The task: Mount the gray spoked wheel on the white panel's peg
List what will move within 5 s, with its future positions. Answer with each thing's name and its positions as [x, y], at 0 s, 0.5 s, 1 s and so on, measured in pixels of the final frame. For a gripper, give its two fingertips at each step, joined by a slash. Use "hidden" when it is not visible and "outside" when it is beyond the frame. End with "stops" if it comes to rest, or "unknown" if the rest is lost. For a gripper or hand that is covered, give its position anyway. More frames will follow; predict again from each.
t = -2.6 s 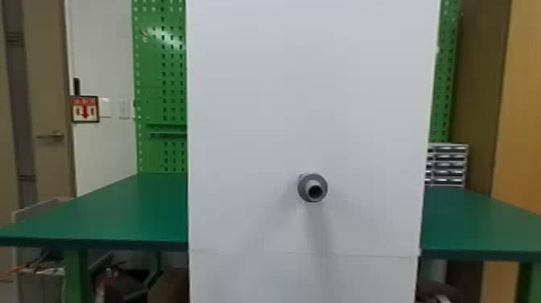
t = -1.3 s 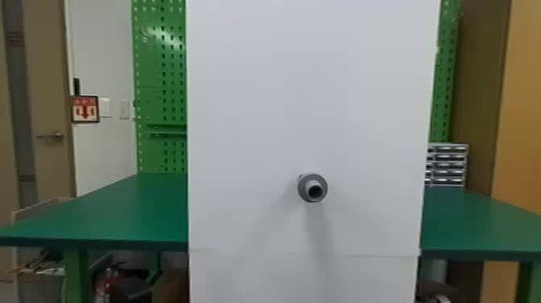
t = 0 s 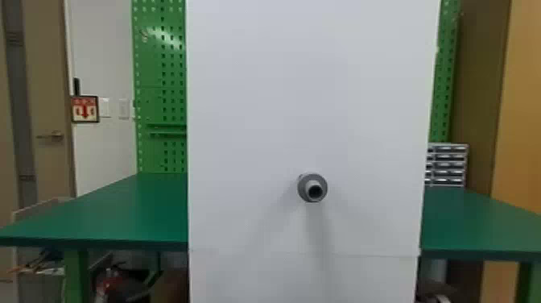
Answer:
gray spoked wheel: hidden hidden hidden [300, 252] [309, 230] [316, 213] [318, 198] [313, 193] [313, 190] [315, 189] [318, 189]
robot's right gripper: outside outside [368, 276]/[374, 274] [362, 232]/[368, 230] [373, 215]/[379, 213] [381, 196]/[387, 194] [379, 183]/[386, 181] [375, 180]/[381, 179] stops

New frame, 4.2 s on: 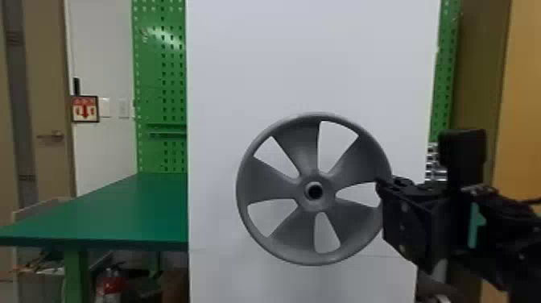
robot's right gripper: [377, 176]/[383, 175] [378, 177]/[383, 176] [378, 178]/[384, 177] [380, 181]/[386, 180] [379, 182]/[384, 181] [373, 184]/[379, 183] stops

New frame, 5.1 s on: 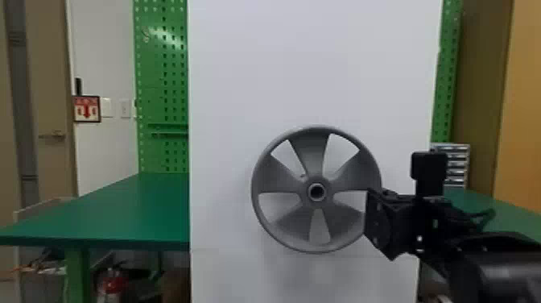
robot's right gripper: [372, 187]/[377, 187] [361, 191]/[387, 190] [357, 195]/[401, 194] [357, 196]/[401, 194] [345, 217]/[392, 213] [344, 284]/[394, 276] outside outside outside outside outside

